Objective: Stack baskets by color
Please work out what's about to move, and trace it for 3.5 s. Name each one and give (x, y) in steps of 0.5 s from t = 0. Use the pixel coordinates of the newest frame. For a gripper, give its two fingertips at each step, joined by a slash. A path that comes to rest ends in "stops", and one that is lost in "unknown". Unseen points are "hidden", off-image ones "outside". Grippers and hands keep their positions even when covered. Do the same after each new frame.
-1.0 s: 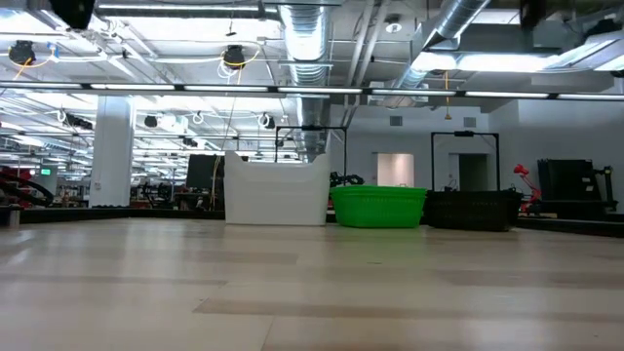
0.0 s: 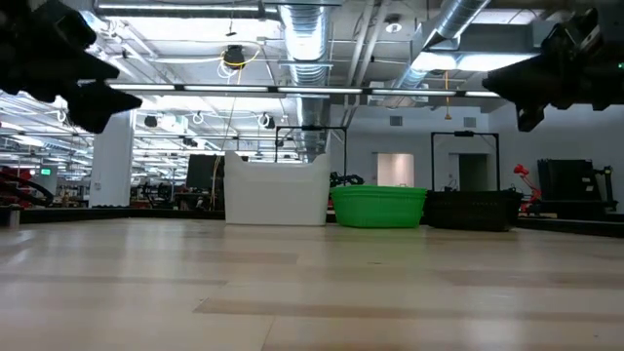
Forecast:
robot's left gripper: (140, 98)/(119, 72) (141, 79)/(112, 51) (136, 98)/(108, 74) stops
robot's right gripper: (487, 72)/(481, 82) (485, 99)/(480, 108) stops

